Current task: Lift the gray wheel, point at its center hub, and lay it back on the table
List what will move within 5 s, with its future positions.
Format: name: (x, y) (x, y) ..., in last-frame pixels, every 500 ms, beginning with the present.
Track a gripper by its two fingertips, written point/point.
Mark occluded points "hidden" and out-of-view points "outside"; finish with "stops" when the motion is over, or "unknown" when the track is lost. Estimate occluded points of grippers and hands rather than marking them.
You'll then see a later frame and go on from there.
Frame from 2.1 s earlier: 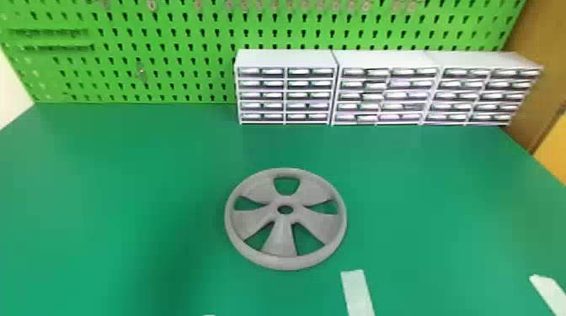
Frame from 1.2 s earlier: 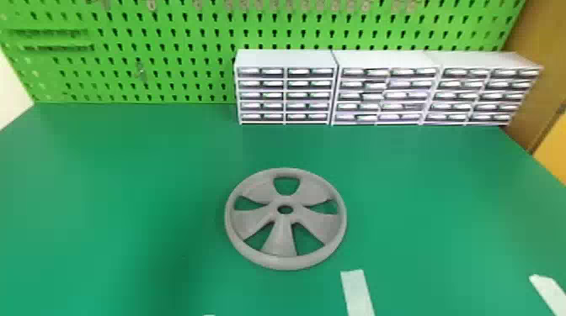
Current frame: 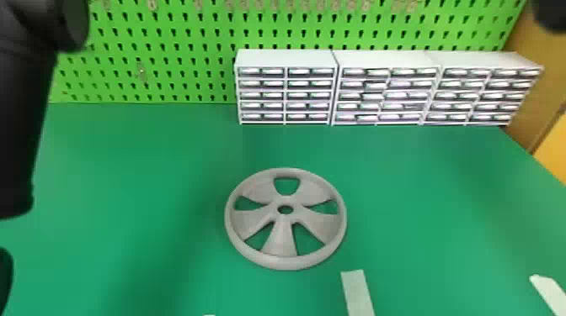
robot's left gripper: outside outside outside (140, 68)/(177, 67) (154, 109)/(187, 106) (166, 132)/(199, 129) (174, 121)/(205, 119) (181, 124)/(212, 122) stops
robot's right gripper: outside outside outside (399, 75)/(437, 76) (396, 113)/(433, 114) (393, 127)/(430, 128) (391, 125)/(429, 126) (399, 132)/(437, 135) (400, 135)/(437, 138) (402, 135)/(440, 140) (405, 134)/(442, 139)

